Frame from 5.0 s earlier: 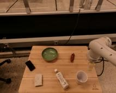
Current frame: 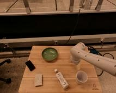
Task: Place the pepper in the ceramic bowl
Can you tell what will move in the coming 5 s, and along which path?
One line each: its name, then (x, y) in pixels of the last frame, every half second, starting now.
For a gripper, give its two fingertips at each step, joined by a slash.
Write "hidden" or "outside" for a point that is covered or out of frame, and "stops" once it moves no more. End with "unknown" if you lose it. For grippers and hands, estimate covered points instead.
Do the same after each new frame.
robot's right gripper: (77, 69)/(68, 60) (78, 70)/(69, 62) (78, 72)/(69, 64) (75, 72)/(70, 66) (72, 69)/(71, 68) (70, 68)/(69, 67) (71, 67)/(66, 64) (74, 60)/(64, 54) (76, 57)/(67, 51) (77, 58)/(68, 53) (77, 59)/(67, 54)

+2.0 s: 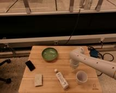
red pepper: hidden hidden hidden (72, 58) (72, 58) (72, 58) (72, 58) (72, 59) (73, 59) (69, 60) (61, 59)
robot's right gripper: (72, 69)/(71, 68) (70, 68)/(69, 67) (71, 67)/(66, 64) (74, 60)/(64, 54) (76, 57)/(67, 51) (77, 58)/(68, 53) (77, 59)/(67, 54) (76, 59)/(69, 56) (73, 58)/(72, 58) (68, 58)/(68, 58) (60, 57)/(59, 57)

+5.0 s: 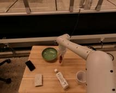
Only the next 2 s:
red pepper: (61, 59) (55, 56) (54, 56) (53, 56) (52, 56)
robot's right gripper: (60, 57)/(59, 57) (54, 54)/(54, 53) (54, 54)/(49, 52) (56, 54)/(46, 51) (57, 56)/(46, 53)

